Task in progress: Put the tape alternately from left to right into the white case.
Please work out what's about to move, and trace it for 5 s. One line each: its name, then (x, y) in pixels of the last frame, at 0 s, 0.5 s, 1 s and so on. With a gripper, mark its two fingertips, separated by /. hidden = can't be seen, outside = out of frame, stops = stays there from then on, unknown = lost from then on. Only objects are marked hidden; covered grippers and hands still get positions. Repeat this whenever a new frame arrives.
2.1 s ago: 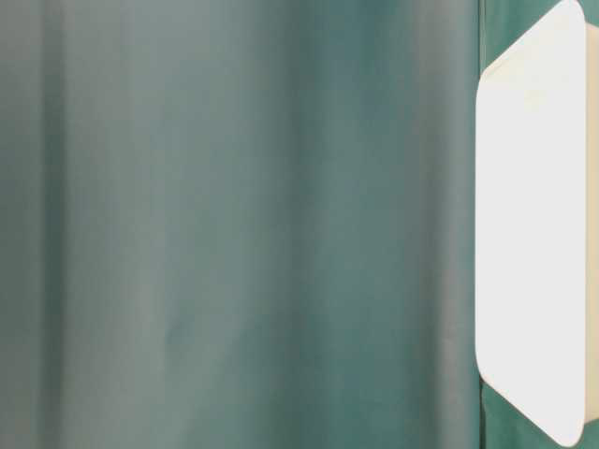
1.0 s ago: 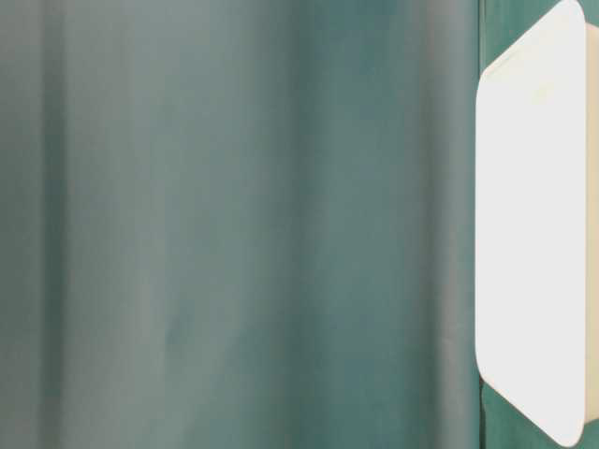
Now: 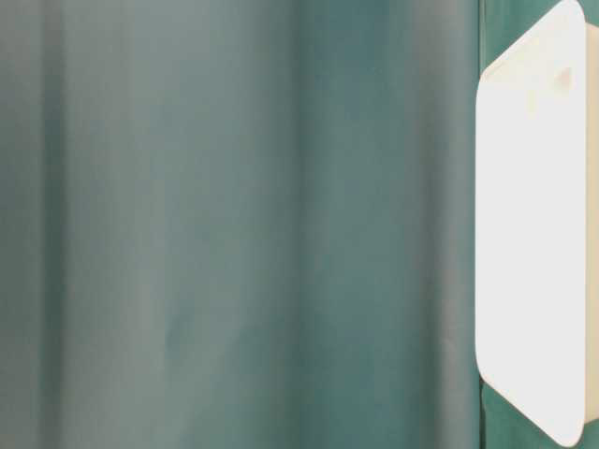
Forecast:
right gripper: outside (312, 41)/(331, 10) (349, 55)/(372, 22) (379, 35)/(405, 13) (409, 14)/(438, 3) (466, 8)/(502, 0) (558, 6)/(573, 0) (597, 4)/(597, 0) (597, 13)/(597, 0) (597, 12)/(597, 0) (597, 13)/(597, 6)

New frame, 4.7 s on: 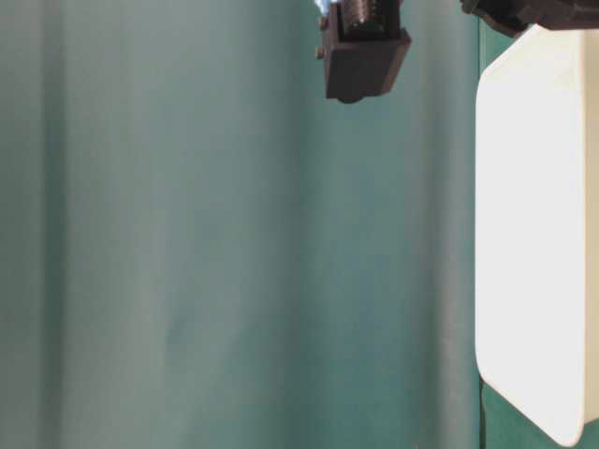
red tape roll: hidden hidden hidden (513, 90) (523, 94) (540, 102) (565, 110) (570, 112) stops
right gripper: (597, 7)/(597, 0) (597, 16)/(597, 9) (553, 50)/(558, 45) (506, 85)/(517, 81) (499, 100)/(511, 97) (512, 104)/(528, 102) (510, 111)/(541, 110) (511, 112)/(544, 111) (486, 116)/(519, 112) (454, 122)/(487, 113) (476, 110)/(518, 87)

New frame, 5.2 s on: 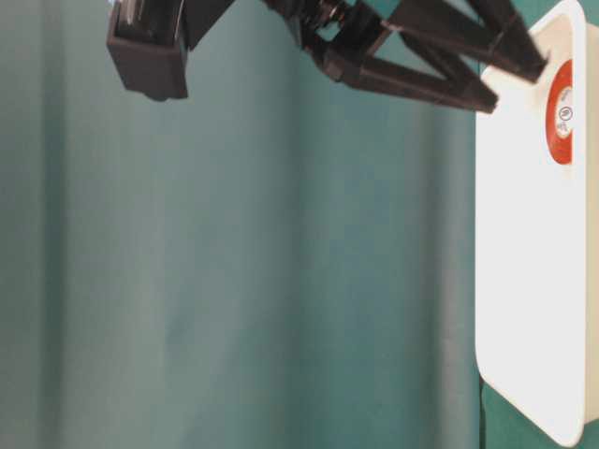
teal tape roll: hidden hidden hidden hidden hidden hidden hidden hidden hidden (555, 414) (509, 359)
right gripper: (493, 103)/(541, 72) (534, 73)/(581, 40) (550, 62)/(596, 29) (548, 65)/(594, 33) (550, 65)/(595, 32) stops
left gripper: outside outside outside outside outside outside (597, 447)/(597, 447) outside outside (552, 426)/(595, 441) (509, 362)/(544, 369)

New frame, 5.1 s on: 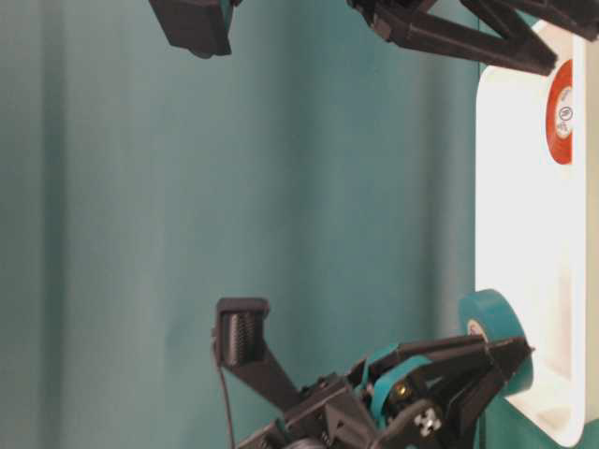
teal tape roll: (496, 342) (529, 334) (535, 333) (562, 335) stops
right gripper: (553, 65)/(597, 33) (560, 61)/(597, 28) (560, 60)/(597, 27) (562, 59)/(597, 25) (563, 57)/(597, 23) (563, 57)/(597, 23) (563, 57)/(597, 23) (563, 57)/(597, 23) (563, 57)/(597, 23) (567, 73)/(597, 40) (584, 110)/(597, 81)
left gripper: (496, 343)/(530, 348) (531, 333)/(565, 337) (532, 331)/(567, 337) (532, 327)/(569, 340) (522, 328)/(561, 342) (503, 355)/(548, 379) (534, 409)/(579, 434) (561, 439)/(597, 447) (570, 440)/(597, 447) stops

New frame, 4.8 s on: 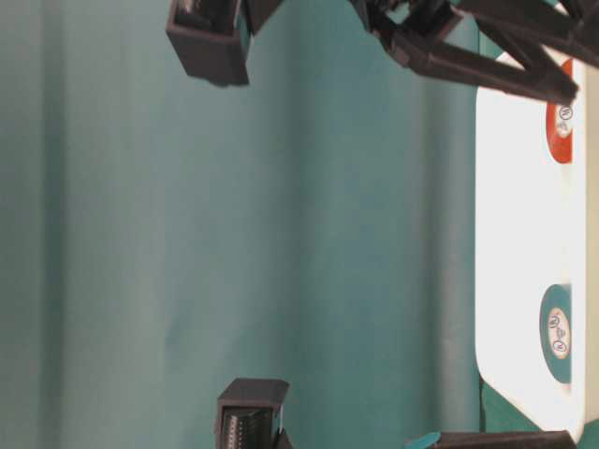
black tape roll: hidden hidden hidden hidden hidden hidden (583, 186) (551, 178) (509, 167) (489, 154) (503, 135)
right gripper: (574, 95)/(597, 65) (597, 134)/(597, 106) (597, 175)/(597, 149) (597, 164)/(597, 140) (597, 168)/(597, 154) (597, 176)/(597, 166) (557, 200)/(575, 190) (519, 192)/(538, 185) (485, 174)/(500, 170) (471, 155)/(482, 153) (487, 136)/(498, 133)

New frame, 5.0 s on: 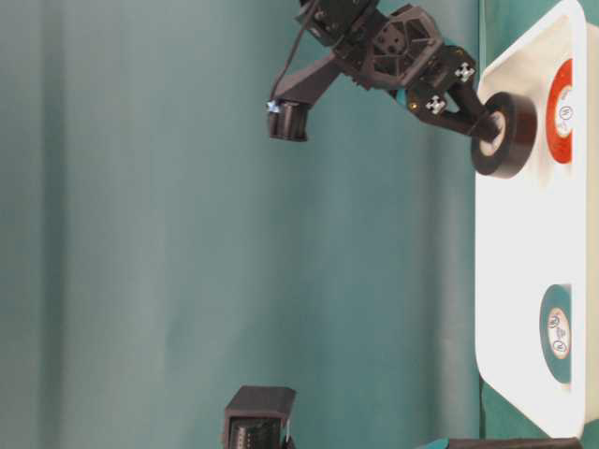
black tape roll: (504, 135) (510, 131) (538, 129) stops
right gripper: (488, 136)/(498, 133) (494, 132)/(504, 128) (491, 134)/(511, 136) (481, 133)/(505, 135) (460, 130)/(493, 132) (518, 97)/(569, 66) (538, 83)/(591, 48) (550, 80)/(597, 46) (552, 80)/(597, 46) (554, 81)/(597, 47) (562, 81)/(597, 48)

